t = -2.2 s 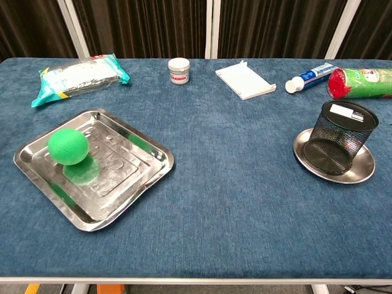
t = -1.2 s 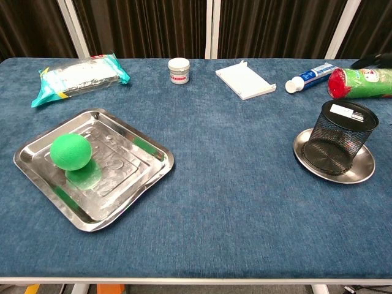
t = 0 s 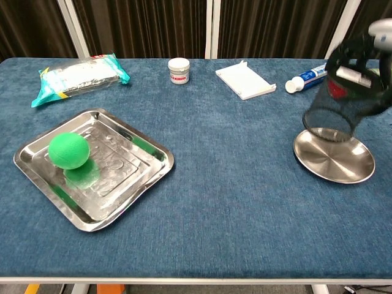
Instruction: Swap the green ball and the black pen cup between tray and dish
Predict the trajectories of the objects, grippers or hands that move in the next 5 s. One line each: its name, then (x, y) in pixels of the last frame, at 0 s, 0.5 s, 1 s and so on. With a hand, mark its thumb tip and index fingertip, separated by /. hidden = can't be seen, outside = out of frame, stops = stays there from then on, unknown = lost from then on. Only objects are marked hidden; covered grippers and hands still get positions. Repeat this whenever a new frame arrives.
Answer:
green ball: (69, 151) (70, 151) (70, 151) (70, 151) (69, 151) (70, 151) (69, 151) (70, 151) (104, 144) (164, 138) (237, 154)
black mesh pen cup: (342, 102) (257, 74) (208, 96) (200, 107) stops
left robot hand: outside outside outside outside outside (39, 175)/(73, 97) (70, 180)/(101, 126) (79, 172)/(97, 142) (113, 164)/(128, 141) (171, 162)/(191, 137) (244, 179)/(262, 158)
right robot hand: (360, 115)/(328, 72) (267, 83)/(241, 38) (216, 104)/(191, 66) (212, 114)/(179, 59) (226, 94)/(193, 31) outside outside outside outside outside outside

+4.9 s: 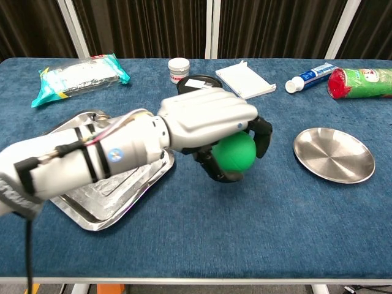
green ball: (234, 151) (244, 162) (244, 166) stops
black mesh pen cup: (200, 107) (200, 107) (200, 107) (200, 107) (200, 107) (199, 105) (198, 100) (183, 94) (121, 94) (89, 121) (88, 133)
left robot hand: (241, 177)/(260, 156) (249, 186)/(268, 168) (249, 190)/(271, 170) (247, 182)/(277, 152) (222, 144)/(259, 104) (200, 113)/(235, 72) (198, 114)/(227, 79) (186, 108)/(208, 78) (122, 108)/(145, 71) (91, 136)/(114, 96) (85, 149)/(114, 100)

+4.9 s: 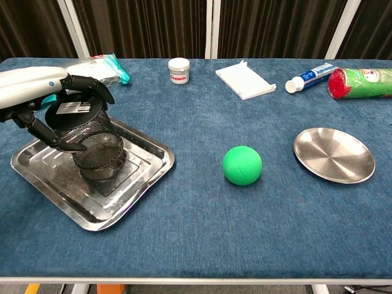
green ball: (242, 165) (242, 165) (242, 165) (242, 165) (242, 165) (242, 165) (242, 165) (246, 163) (251, 154) (349, 115) (346, 144)
black mesh pen cup: (86, 130) (91, 140) stops
left robot hand: (85, 148)/(113, 102) (72, 141)/(106, 79) (23, 100)/(54, 24) outside outside outside outside outside outside outside outside
right robot hand: outside outside outside (306, 145)/(253, 64) (264, 183)/(209, 115) (262, 196)/(207, 133) (255, 197)/(218, 160) (252, 190)/(224, 162) (254, 178)/(229, 153) (344, 138)/(323, 110) (342, 165)/(323, 139)

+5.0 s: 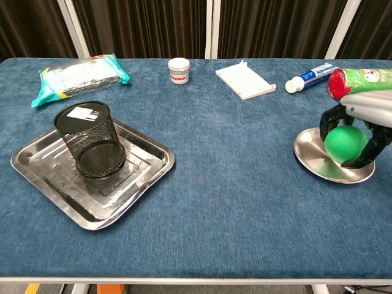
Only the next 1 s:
green ball: (346, 144) (339, 146) (320, 137)
right robot hand: (342, 165)/(323, 139) (342, 165)/(312, 127) outside

